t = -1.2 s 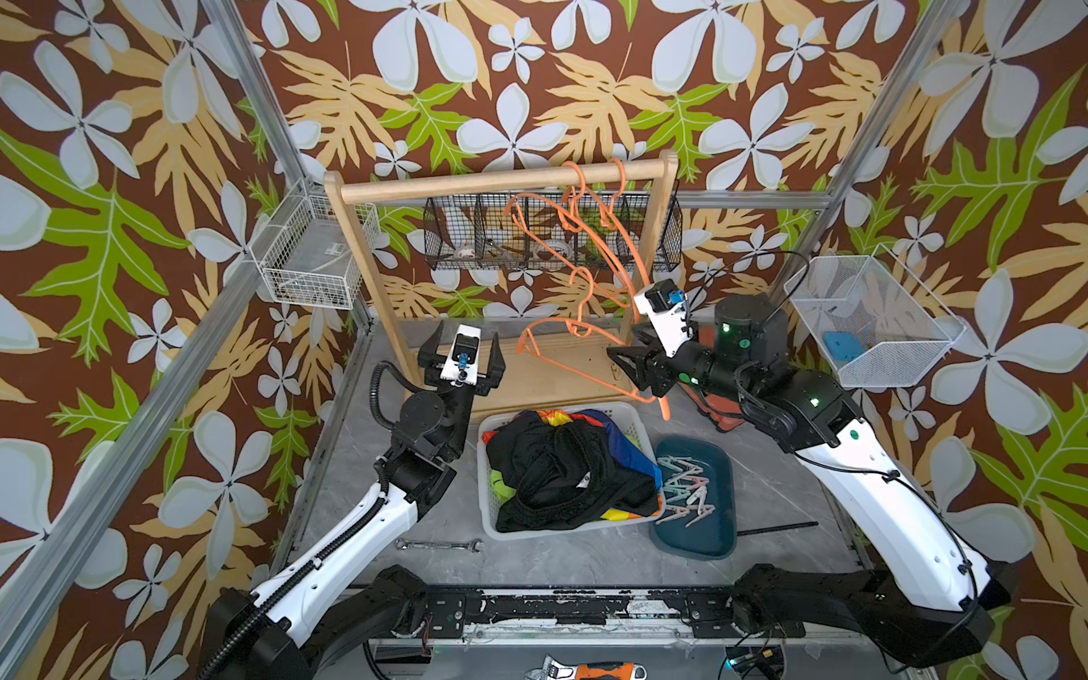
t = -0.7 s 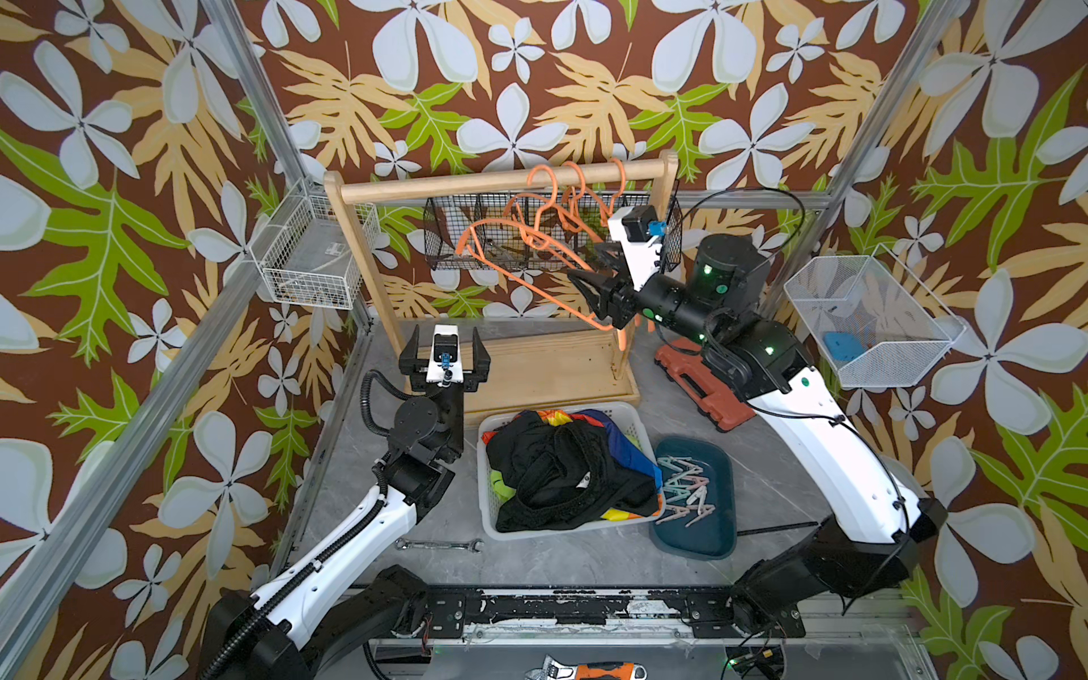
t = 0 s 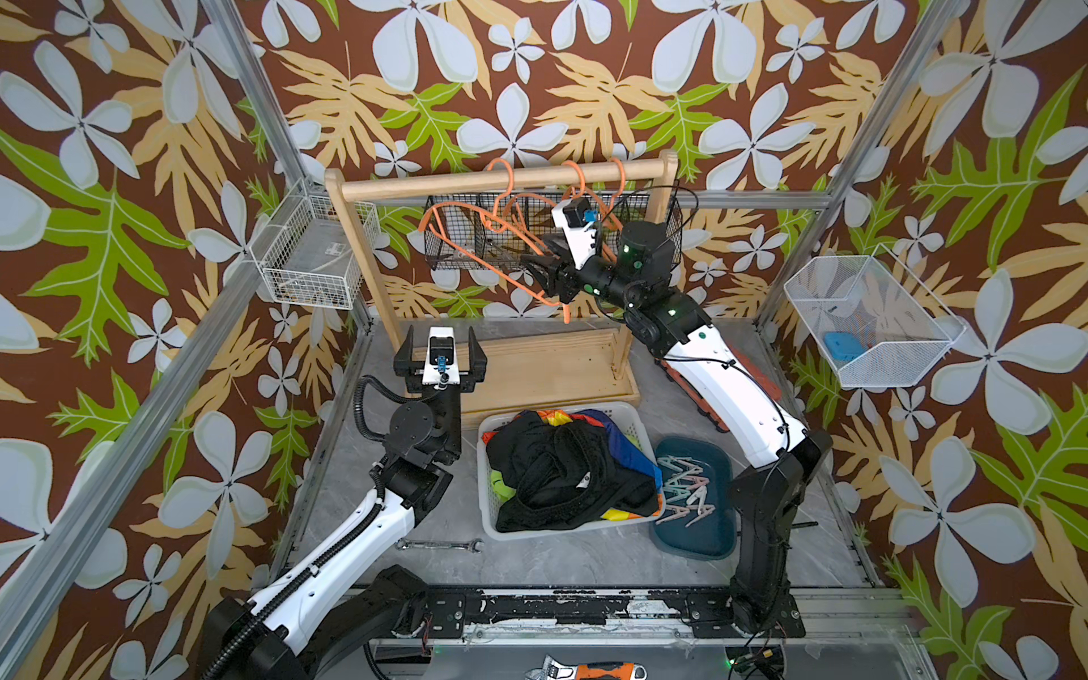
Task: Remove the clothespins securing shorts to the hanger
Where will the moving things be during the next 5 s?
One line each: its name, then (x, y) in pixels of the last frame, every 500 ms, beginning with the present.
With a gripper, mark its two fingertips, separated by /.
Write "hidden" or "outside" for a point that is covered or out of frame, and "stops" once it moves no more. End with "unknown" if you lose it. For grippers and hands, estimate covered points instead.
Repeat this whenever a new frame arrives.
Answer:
orange plastic hanger: (496, 241) (494, 244) (503, 243) (522, 241) (530, 242) stops
robot's left gripper: (413, 328)/(468, 329) (413, 328)/(469, 329) (412, 327)/(469, 329) (412, 327)/(471, 329) (415, 328)/(473, 331) (423, 326)/(480, 327) (419, 396)/(468, 388) (391, 442)/(438, 424) (371, 443)/(416, 421) (399, 421)/(444, 412) (403, 419)/(448, 412)
robot's right gripper: (522, 258)/(542, 240) (512, 261)/(530, 244) (520, 277)/(539, 260) (530, 294)/(564, 263) (574, 328)/(612, 295) (642, 374)/(687, 353) (688, 412)/(737, 413) (730, 430)/(777, 450) (741, 424)/(785, 447) (695, 401)/(738, 405) (693, 423)/(736, 424)

